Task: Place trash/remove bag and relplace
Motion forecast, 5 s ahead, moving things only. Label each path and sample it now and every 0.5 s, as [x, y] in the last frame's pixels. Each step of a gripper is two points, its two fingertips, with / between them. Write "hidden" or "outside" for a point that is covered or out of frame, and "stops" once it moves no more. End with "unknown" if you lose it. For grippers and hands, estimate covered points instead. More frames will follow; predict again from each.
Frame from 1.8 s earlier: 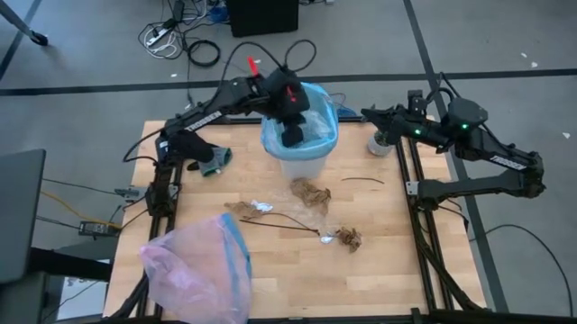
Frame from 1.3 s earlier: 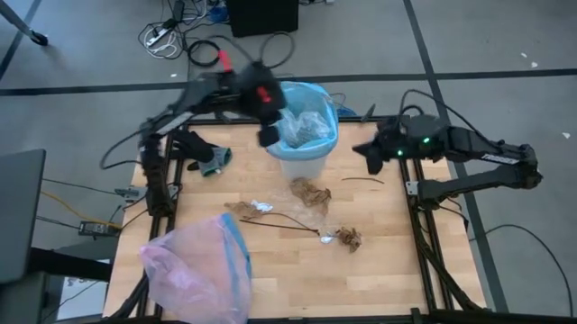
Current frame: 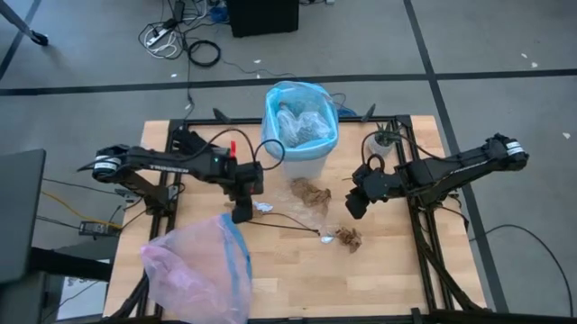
small crumpled brown paper: [243, 210] [243, 210] hidden hidden [253, 208] [278, 142] [298, 116] [305, 123] [304, 136] stops
robot's left gripper: [251, 201]/[252, 211] [253, 201]/[254, 216] [249, 198]/[251, 211] [264, 203]/[264, 203] [260, 215]/[260, 215] [287, 131]/[287, 131] [313, 114]/[313, 114] [311, 105]/[315, 117] [297, 80]/[307, 94] [255, 122]/[257, 135] [259, 175]/[262, 185]
robot's right gripper: [345, 197]/[349, 192] [345, 195]/[348, 191] [344, 192]/[348, 189] [345, 187]/[347, 186] [345, 184]/[346, 184] [337, 181]/[337, 181] [335, 181]/[335, 181] [335, 180]/[336, 179] stops

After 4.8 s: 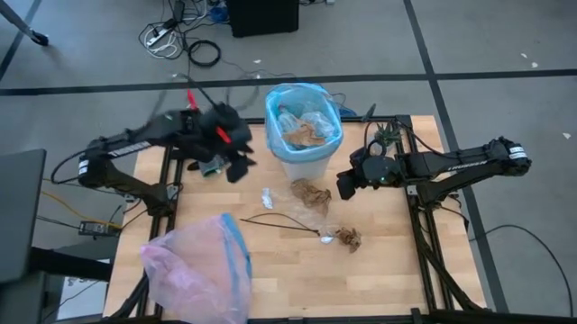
crumpled foil scrap: [267, 198] [267, 198] [267, 198] hidden hidden hidden [265, 119] [299, 108] [295, 117] stops
robot's left gripper: [253, 153]/[256, 165] [260, 187]/[266, 193] [257, 186]/[264, 192] [265, 200]/[271, 204] [266, 202]/[266, 202] [263, 176]/[263, 176] [269, 118]/[269, 118] [300, 109]/[300, 110] [294, 97]/[301, 111] [272, 103]/[277, 117] [258, 160]/[262, 173]
robot's right gripper: [336, 175]/[337, 175] [336, 177]/[337, 176] [336, 176]/[337, 176] [336, 179]/[337, 179] [336, 180]/[336, 180] [338, 177]/[338, 177] [333, 178]/[333, 178] [337, 183]/[337, 183] [340, 189]/[343, 185] [338, 200]/[343, 194] [326, 203]/[331, 192]

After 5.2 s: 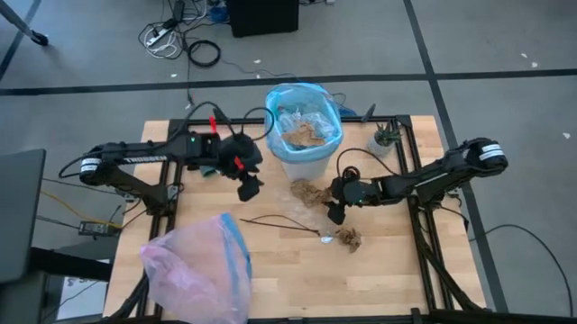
large crumpled brown paper: [311, 193] [309, 193] [309, 193] [309, 190] [305, 156] [302, 123] [306, 122] [311, 116] [309, 117] [307, 117] [304, 119]
robot's left gripper: [259, 172]/[263, 185] [260, 175]/[265, 187] [259, 174]/[265, 185] [253, 147]/[258, 159] [254, 122]/[258, 137] [281, 106]/[287, 119] [300, 115]/[304, 127] [298, 112]/[306, 120] [295, 107]/[303, 115] [301, 95]/[305, 104] [291, 93]/[297, 103]
robot's right gripper: [321, 202]/[326, 189] [320, 201]/[325, 193] [320, 197]/[320, 197] [325, 197]/[325, 197] [323, 140]/[323, 140] [306, 134]/[306, 134] [306, 132]/[306, 132] [303, 137]/[306, 130] [335, 111]/[337, 104] [339, 102]/[340, 102] [309, 107]/[309, 107]

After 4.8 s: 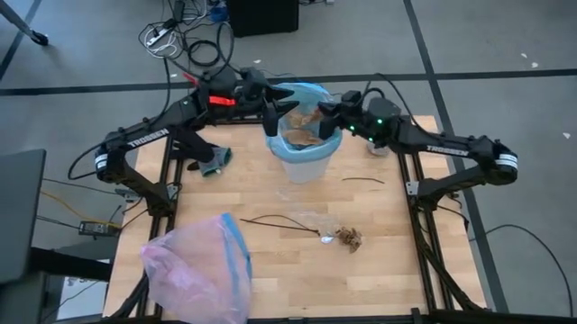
large crumpled brown paper: [306, 118] [302, 122] [298, 127] stops
straight black zip tie: [279, 226] [279, 226] [279, 226] [279, 226] [279, 226] [279, 226] [279, 226] [279, 226] [281, 223] [281, 219] [275, 206]
robot's left gripper: [294, 93]/[299, 103] [290, 95]/[295, 105] [286, 103]/[291, 114] [260, 142]/[261, 154] [259, 187]/[259, 199] [259, 215]/[257, 225] [261, 211]/[258, 228] [262, 214]/[261, 228] [264, 221]/[264, 222] [266, 217]/[266, 217] [259, 206]/[259, 206]
robot's right gripper: [317, 103]/[317, 103] [296, 116]/[296, 116] [303, 112]/[304, 111] [355, 112]/[357, 109] [377, 126]/[380, 123] [365, 132]/[368, 129] [356, 140]/[359, 138] stops

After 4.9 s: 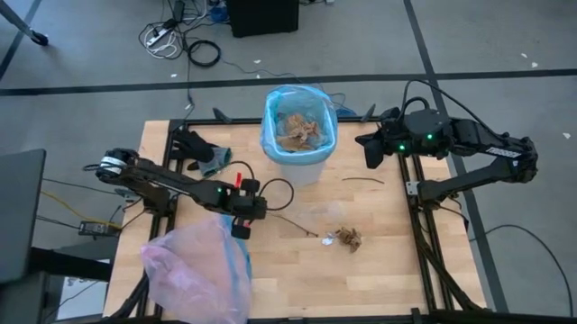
small crumpled brown paper: [295, 141] [295, 141] [295, 141] [297, 141] [301, 142] [306, 142] stops
large crumpled brown paper: [300, 129] [300, 129] [300, 129] [303, 129] [307, 130] [311, 130] stops
straight black zip tie: [278, 212] [263, 180] [256, 139] [263, 118] [280, 110] [297, 102] [302, 99] [303, 102] [304, 103] [305, 103] [312, 98]
robot's left gripper: [258, 210]/[258, 210] [259, 178]/[259, 178] [236, 121]/[236, 121] [253, 85]/[253, 85] [284, 101]/[284, 101] [296, 99]/[295, 99] [296, 92]/[296, 93] [300, 99]/[300, 101] [300, 100]/[299, 101] [300, 102]/[300, 103] [296, 98]/[295, 99]
robot's right gripper: [355, 139]/[355, 138] [356, 136]/[356, 135] [356, 135]/[356, 135] [356, 137]/[356, 137] [357, 136]/[357, 136] [354, 134]/[354, 133] [350, 126]/[351, 124] [323, 112]/[325, 108] [305, 112]/[307, 107] [307, 105]/[308, 103] [312, 109]/[312, 109]

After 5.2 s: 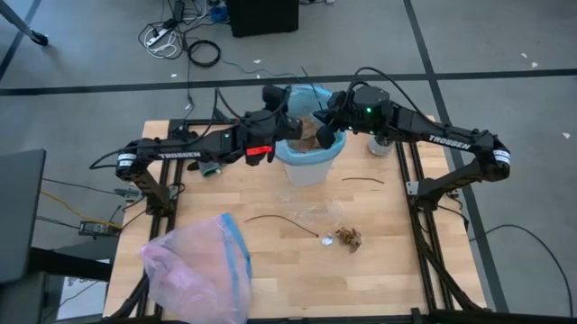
straight black zip tie: [316, 95] [318, 98] [318, 99] [318, 99] [318, 99] [316, 105] [311, 115] [307, 125] hidden hidden hidden
robot's left gripper: [287, 91]/[287, 92] [266, 94]/[267, 95] [286, 133]/[286, 133] [264, 123]/[264, 124] [268, 126]/[268, 127] [271, 120]/[271, 121] [267, 125]/[268, 126] [265, 125]/[266, 126] [266, 125]/[266, 126] [264, 130]/[265, 131] [255, 133]/[255, 134]
robot's right gripper: [312, 114]/[312, 114] [333, 94]/[333, 94] [318, 83]/[318, 83] [315, 73]/[315, 73] [309, 72]/[308, 72] [306, 79]/[305, 79] [300, 84]/[300, 84] [302, 123]/[302, 123] [303, 133]/[303, 133] [301, 142]/[303, 136] [303, 128]/[306, 118]

